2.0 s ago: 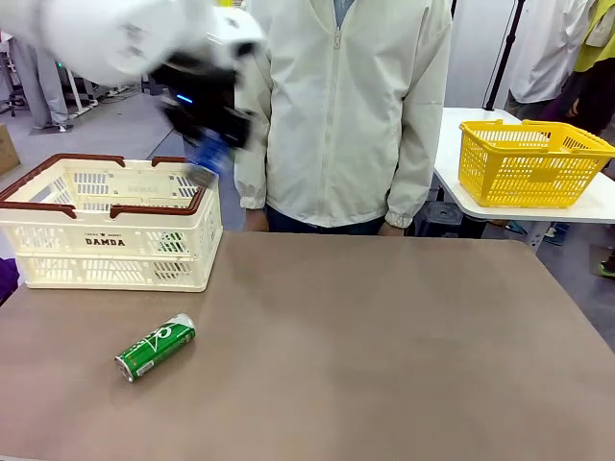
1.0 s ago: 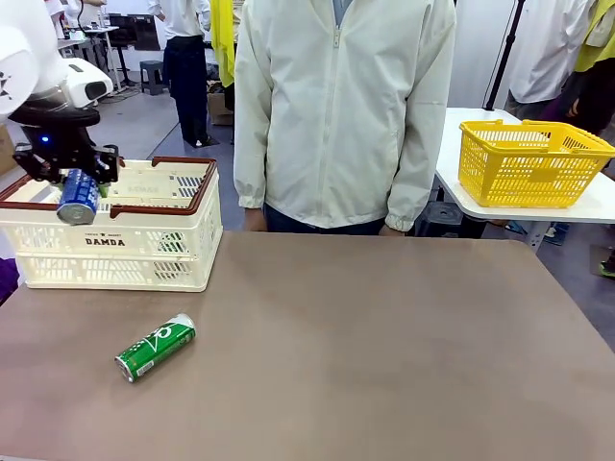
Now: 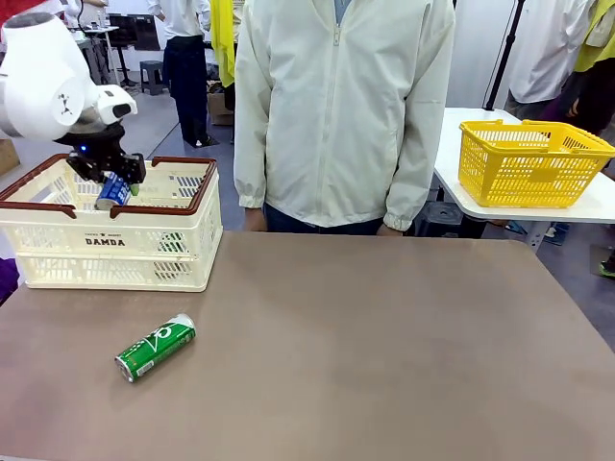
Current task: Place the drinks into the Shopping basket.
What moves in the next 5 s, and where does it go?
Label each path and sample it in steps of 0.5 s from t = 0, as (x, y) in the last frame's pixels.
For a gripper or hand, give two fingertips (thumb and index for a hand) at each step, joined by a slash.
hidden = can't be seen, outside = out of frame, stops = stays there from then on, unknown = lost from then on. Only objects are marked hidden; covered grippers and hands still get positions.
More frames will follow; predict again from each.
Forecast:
blue drink can: (115, 189) (122, 219) (130, 236) (151, 247) (157, 249) (157, 249) (157, 249) (157, 249) (157, 249) (157, 249) hidden
human hand on the left: (264, 240)/(256, 252) (264, 240)/(256, 251) (264, 238)/(256, 249) (264, 237)/(256, 248) (264, 236)/(255, 248) (264, 237)/(255, 248) (265, 238)/(256, 249) (265, 238)/(257, 250) (267, 240)/(258, 251) (271, 241)/(262, 252) (283, 241)/(275, 253)
human hand on the right: (378, 253)/(383, 265) (379, 252)/(384, 265) (379, 252)/(385, 264) (380, 250)/(385, 263) (380, 250)/(385, 262) (380, 250)/(386, 262) (381, 250)/(387, 263) (381, 252)/(387, 264) (383, 253)/(389, 266) (390, 254)/(396, 267) (404, 251)/(410, 264)
robot's left gripper: (135, 197)/(112, 195) (140, 221)/(118, 219) (148, 229)/(122, 228) (155, 214)/(116, 213) (141, 147)/(102, 163) (63, 123)/(63, 162) (56, 132)/(60, 170) (57, 129)/(60, 168) (88, 140)/(85, 169) (132, 237)/(86, 241) (176, 303)/(123, 300)

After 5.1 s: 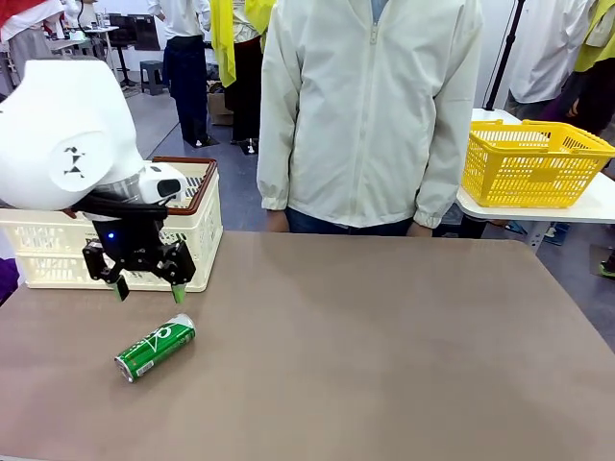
green drink can: (156, 348) (156, 348) (156, 348) (156, 348) (156, 348) (156, 348) (156, 348) (157, 349) (97, 256) (55, 172) (80, 152)
human hand on the left: (286, 241)/(278, 253) (297, 238)/(289, 249) (296, 231)/(289, 243) (284, 229)/(279, 241) (264, 228)/(259, 239) (260, 231)/(254, 242) (260, 236)/(253, 247) (260, 240)/(252, 252) stops
human hand on the right: (407, 251)/(413, 263) (413, 247)/(419, 260) (410, 245)/(415, 257) (398, 245)/(404, 257) (375, 244)/(381, 257) (372, 246)/(378, 258) (373, 248)/(379, 260) (375, 250)/(381, 262) (376, 251)/(382, 264) stops
robot's left gripper: (178, 301)/(126, 297) (183, 301)/(136, 292) (160, 300)/(147, 273) (161, 298)/(144, 274) (175, 324)/(153, 302) (173, 344)/(150, 321) (170, 368)/(147, 345) (166, 367)/(152, 351) (159, 323)/(145, 308) (69, 180)/(48, 175) (109, 155)/(87, 155)

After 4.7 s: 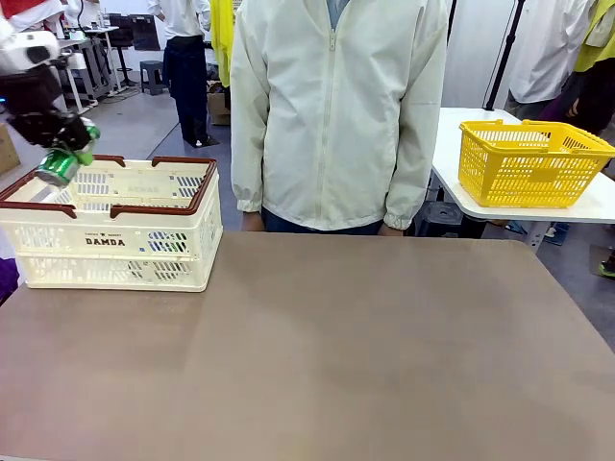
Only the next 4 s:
green drink can: (67, 152) (88, 153) (83, 178) (91, 202) (98, 227) (108, 245) (114, 255) stops
robot's left gripper: (88, 163)/(66, 161) (111, 159)/(88, 158) (103, 190)/(80, 188) (112, 223)/(89, 219) (115, 230)/(92, 226) (121, 212)/(82, 207) (113, 142)/(77, 151) outside outside

